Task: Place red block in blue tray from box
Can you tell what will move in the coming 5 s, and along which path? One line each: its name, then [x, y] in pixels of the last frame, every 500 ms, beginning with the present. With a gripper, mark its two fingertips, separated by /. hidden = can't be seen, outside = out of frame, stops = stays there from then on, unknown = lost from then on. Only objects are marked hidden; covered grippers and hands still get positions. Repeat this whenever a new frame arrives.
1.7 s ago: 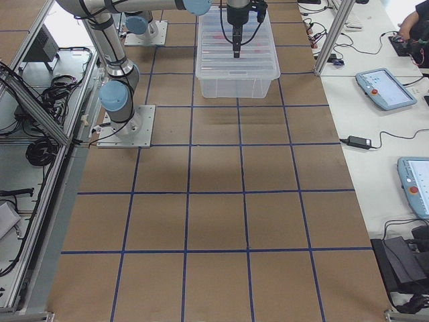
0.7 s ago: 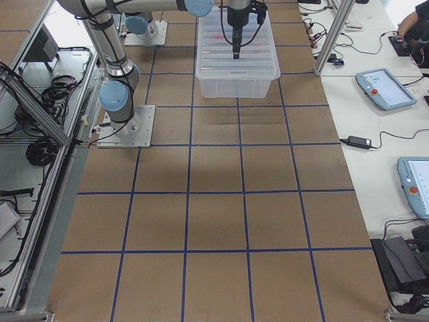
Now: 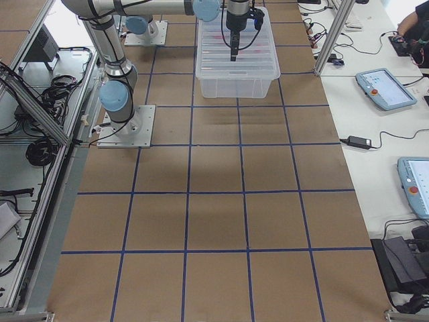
clear plastic box lid: [237, 42] [237, 42] [237, 42] [237, 42] [237, 42] [237, 42] [237, 44] [237, 49] [237, 54] [237, 59] [237, 63]
robot's right gripper: [233, 48]/[233, 61] [226, 65]/[226, 78] [228, 73]/[228, 86] [232, 75]/[232, 88] [234, 76]/[234, 89] [234, 77]/[235, 90] [234, 80]/[236, 92] [235, 86]/[237, 98] [235, 92]/[237, 104] [235, 98]/[238, 111] [235, 104]/[238, 117]

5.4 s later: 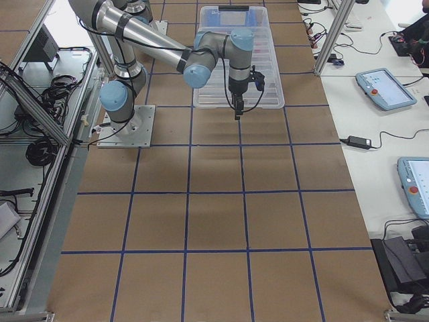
robot's left gripper: outside outside outside/[228, 1] [230, 4]/[231, 11] [231, 13]/[234, 20] [231, 21]/[234, 29] [232, 27]/[235, 35] [232, 33]/[235, 41] [234, 35]/[237, 43] [235, 39]/[236, 43] [236, 33]/[237, 36]
robot's right gripper: [235, 106]/[238, 119] [235, 106]/[238, 119] [240, 94]/[242, 109] [238, 63]/[239, 77] [232, 34]/[231, 48] [228, 28]/[227, 42] stops

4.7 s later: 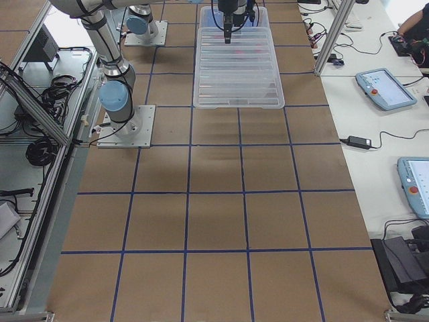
clear plastic box lid: [237, 66] [237, 66] [237, 66] [237, 66] [237, 66] [237, 66] [237, 66] [237, 66] [237, 64] [237, 58] [237, 52]
robot's left gripper: [235, 39]/[236, 42] [237, 28]/[238, 31] [240, 11]/[241, 14] outside [235, 1]/[235, 4] [231, 14]/[231, 16] [232, 3]/[231, 10] outside outside outside outside
robot's right gripper: [228, 29]/[228, 43] [228, 29]/[228, 43] [229, 30]/[229, 44] [235, 46]/[234, 61] [233, 76]/[234, 94] [226, 110]/[227, 128] [225, 120]/[224, 137] [228, 116]/[227, 132] [230, 111]/[229, 127] [232, 105]/[231, 120] [233, 94]/[232, 109]

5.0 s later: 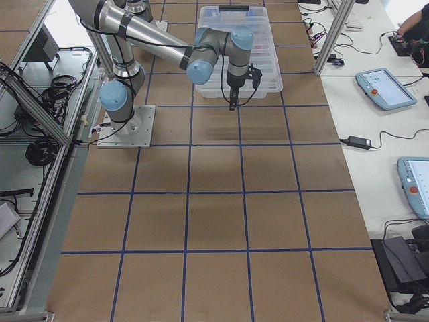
clear plastic box lid: [237, 52] [237, 48] [237, 44] stops
robot's right gripper: [233, 95]/[232, 109] [233, 87]/[231, 100] [232, 83]/[230, 96] [235, 81]/[234, 95] [236, 52]/[234, 66] [232, 32]/[231, 44] [235, 30]/[234, 43] stops

